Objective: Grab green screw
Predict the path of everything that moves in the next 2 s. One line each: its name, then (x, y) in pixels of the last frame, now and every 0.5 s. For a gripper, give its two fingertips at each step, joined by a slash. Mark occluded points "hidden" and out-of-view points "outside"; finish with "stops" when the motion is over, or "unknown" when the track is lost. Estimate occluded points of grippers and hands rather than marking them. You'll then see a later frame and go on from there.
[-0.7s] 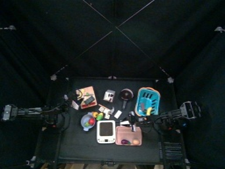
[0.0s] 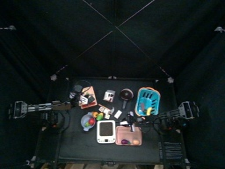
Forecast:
left gripper: (89, 100)/(87, 104) (92, 99)/(90, 103) (94, 98)/(92, 102) stops

